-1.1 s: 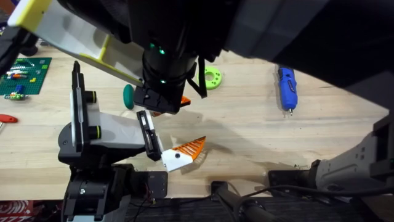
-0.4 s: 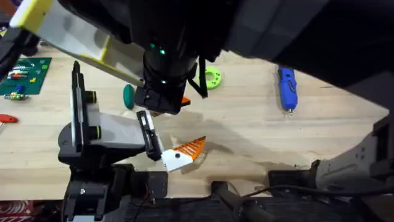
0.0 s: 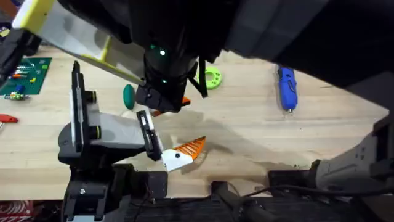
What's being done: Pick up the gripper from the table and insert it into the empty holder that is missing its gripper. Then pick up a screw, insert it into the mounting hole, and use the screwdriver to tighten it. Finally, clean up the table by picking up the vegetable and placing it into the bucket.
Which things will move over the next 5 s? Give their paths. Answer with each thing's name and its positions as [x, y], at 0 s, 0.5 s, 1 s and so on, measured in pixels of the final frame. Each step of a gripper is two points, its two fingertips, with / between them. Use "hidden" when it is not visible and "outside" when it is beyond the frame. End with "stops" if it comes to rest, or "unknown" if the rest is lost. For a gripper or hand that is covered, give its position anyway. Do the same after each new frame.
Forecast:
right gripper: [168, 100]/[171, 109] [168, 100]/[171, 109] [167, 99]/[172, 110] [164, 96]/[175, 107] [159, 93]/[179, 101] [157, 94]/[172, 100] [155, 96]/[166, 100] [153, 97]/[160, 99] [152, 98]/[158, 100] stops

